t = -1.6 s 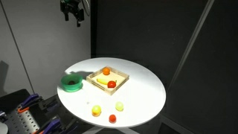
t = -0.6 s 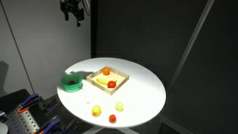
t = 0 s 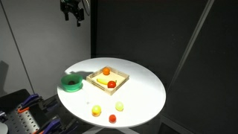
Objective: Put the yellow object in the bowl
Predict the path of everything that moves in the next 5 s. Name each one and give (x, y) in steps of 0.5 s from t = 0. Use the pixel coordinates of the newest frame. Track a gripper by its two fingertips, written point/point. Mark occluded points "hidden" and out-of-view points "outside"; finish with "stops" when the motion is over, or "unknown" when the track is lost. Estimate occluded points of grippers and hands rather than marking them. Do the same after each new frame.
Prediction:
gripper: (78, 27)/(67, 21) (78, 27)/(67, 21) (78, 27)/(67, 21) (78, 27)/(67, 21) (82, 30)/(71, 24) (91, 35)/(81, 32) (97, 44)/(87, 40) (104, 51)/(94, 47) (107, 53)/(97, 49) (105, 60)/(95, 55) (105, 68)/(94, 64)

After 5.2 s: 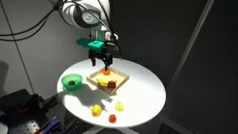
gripper: (106, 71)/(94, 66) (105, 71)/(94, 67) (105, 72)/(94, 67) (104, 75)/(92, 70) (102, 81)/(91, 75) (96, 91)/(85, 84) (93, 102)/(84, 94) (94, 109)/(86, 100) (97, 110)/(89, 101) (100, 111)/(92, 102) (100, 114)/(92, 105)

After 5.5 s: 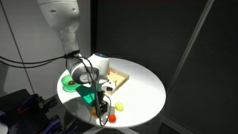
yellow-orange round fruit: (96, 110) (96, 110) (96, 110) (96, 111) (97, 112) (97, 111) (98, 107) (98, 98) (93, 89) (88, 86) (85, 84)
gripper: (101, 116)/(93, 107) (101, 116)/(93, 107) (100, 116)/(92, 107) (101, 115)/(93, 106) (101, 116)/(94, 108) (100, 115)/(95, 109) (102, 111)/(95, 105) (102, 101)/(94, 97) (98, 92)/(89, 89) (92, 88)/(84, 85) (88, 85)/(81, 82)

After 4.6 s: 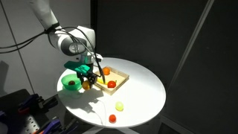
yellow-orange round fruit: (87, 85) (85, 83) (84, 82) (84, 82) (85, 79) (85, 75) (82, 72) (78, 71) (75, 70) (74, 72) (74, 75)
gripper: (91, 88)/(83, 85) (87, 85)/(81, 81) (87, 84)/(80, 81) (87, 84)/(80, 81) (88, 83)/(81, 80) (89, 78)/(82, 75) (85, 74)/(78, 72) (82, 73)/(75, 71) (79, 72)/(72, 70) (78, 74)/(70, 72) (78, 77)/(71, 75)

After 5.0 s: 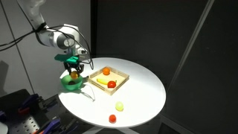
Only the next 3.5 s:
yellow-orange round fruit: (74, 75) (75, 78) (73, 84) stops
gripper: (78, 77)/(71, 75) (80, 78)/(70, 76) (80, 79)/(70, 76) (83, 78)/(73, 75) (83, 75)/(75, 71) (84, 69)/(76, 65) (84, 67)/(75, 62) (83, 66)/(75, 62)

